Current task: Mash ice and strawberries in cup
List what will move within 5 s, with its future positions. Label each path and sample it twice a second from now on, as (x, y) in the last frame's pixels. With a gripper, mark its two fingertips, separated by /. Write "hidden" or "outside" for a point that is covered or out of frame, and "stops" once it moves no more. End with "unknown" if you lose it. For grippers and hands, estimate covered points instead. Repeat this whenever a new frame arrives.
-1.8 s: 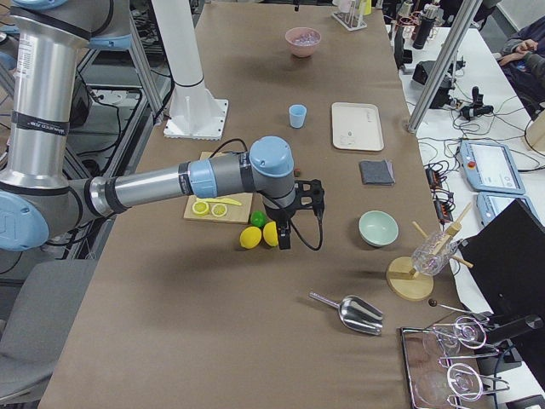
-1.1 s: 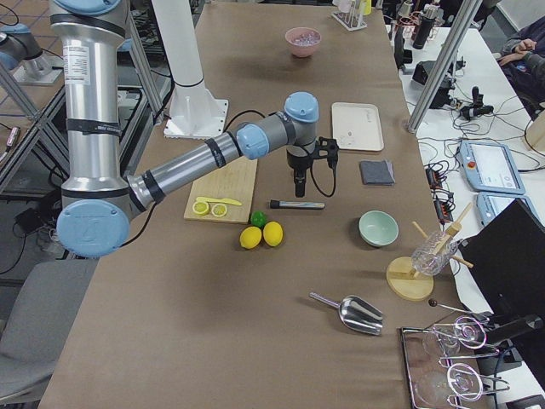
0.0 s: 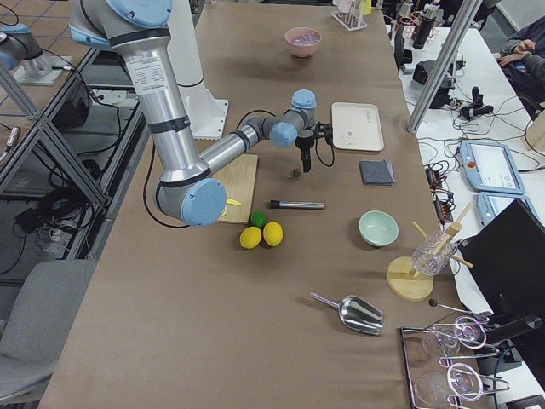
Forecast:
small red strawberry: (296, 172) (296, 172) (296, 172) (299, 156) (303, 136) (306, 116) (298, 106) hidden hidden hidden hidden
robot's right gripper: (304, 157)/(306, 173) (301, 160)/(302, 176) (296, 164)/(297, 177) (294, 169)/(295, 175) (300, 147)/(301, 153) (304, 113)/(305, 120) (295, 102)/(296, 109) (294, 99)/(296, 110) (292, 98)/(294, 115) (306, 119)/(307, 136) (308, 156)/(312, 174)

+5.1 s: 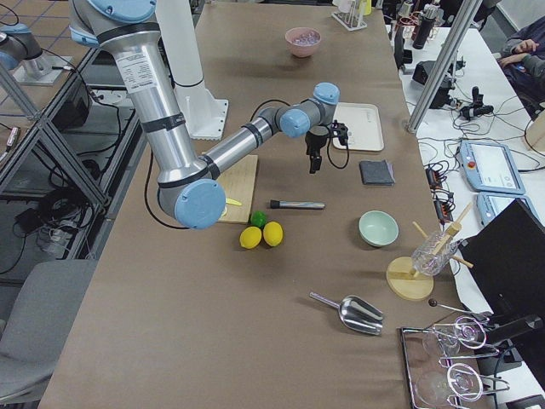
steel muddler with black tip: (297, 204) (297, 204) (297, 204) (297, 204) (297, 204) (297, 204) (297, 203) (299, 190) (305, 159) (310, 128) (309, 103)
robot's right gripper: (309, 163)/(312, 180) (312, 184)/(314, 202) (311, 192)/(312, 210) (305, 193)/(305, 209) (307, 200)/(307, 214) (311, 201)/(311, 211) (311, 202)/(311, 209) (312, 197)/(312, 203) (322, 163)/(323, 169) (324, 121)/(327, 127) (318, 88)/(322, 93)

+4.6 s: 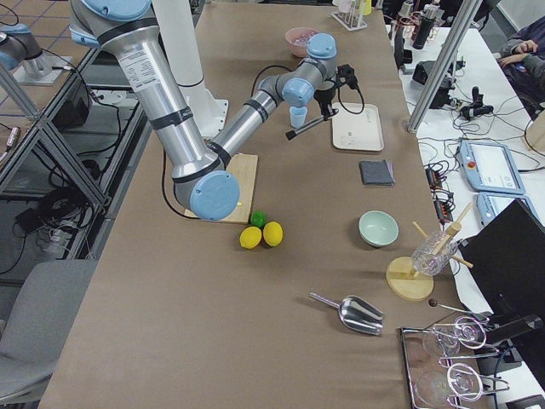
steel muddler with black tip: (311, 124) (309, 100) (307, 85) (304, 76) (302, 81) (303, 88) (303, 86) (302, 80) (302, 84) (302, 90) (303, 91)
robot's right gripper: (324, 115)/(327, 121) (318, 86)/(322, 90) (314, 62)/(319, 65) (305, 63)/(311, 66) (303, 71)/(308, 74) (305, 77)/(310, 79) (301, 81)/(306, 84) (302, 68)/(307, 71) (301, 60)/(306, 63) (304, 79)/(308, 82) (304, 82)/(308, 85)

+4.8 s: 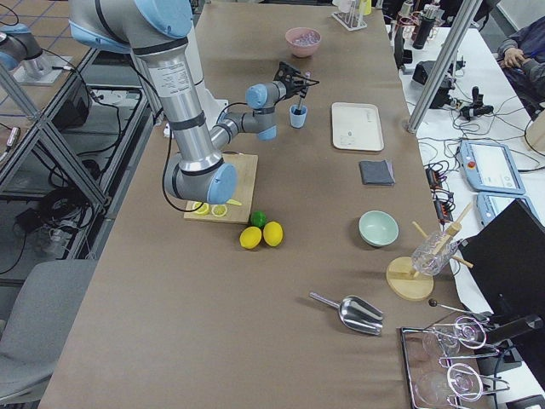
steel muddler with black tip: (302, 94) (305, 86) (300, 91) (296, 103) (294, 134) (291, 161) (287, 180) (288, 183) (289, 184) stops
robot's right gripper: (303, 83)/(308, 86) (306, 76)/(311, 79) (307, 71)/(311, 75) (307, 94)/(308, 100) (307, 128)/(306, 134) (304, 163)/(304, 168) (301, 181)/(301, 186) (300, 185)/(300, 191) (300, 186)/(300, 191) (303, 184)/(303, 190) (304, 180)/(304, 192)

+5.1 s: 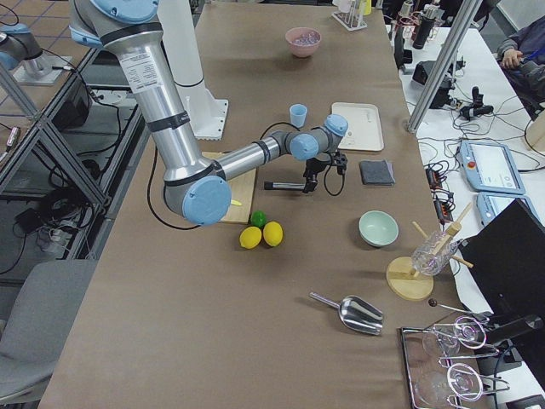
robot's right gripper: (305, 178)/(305, 193) (307, 172)/(308, 190) (322, 165)/(323, 183) (335, 166)/(339, 187) (329, 201)/(338, 225) (295, 258)/(303, 288) (272, 276)/(275, 307) (270, 279)/(273, 311) (274, 275)/(278, 307) stops

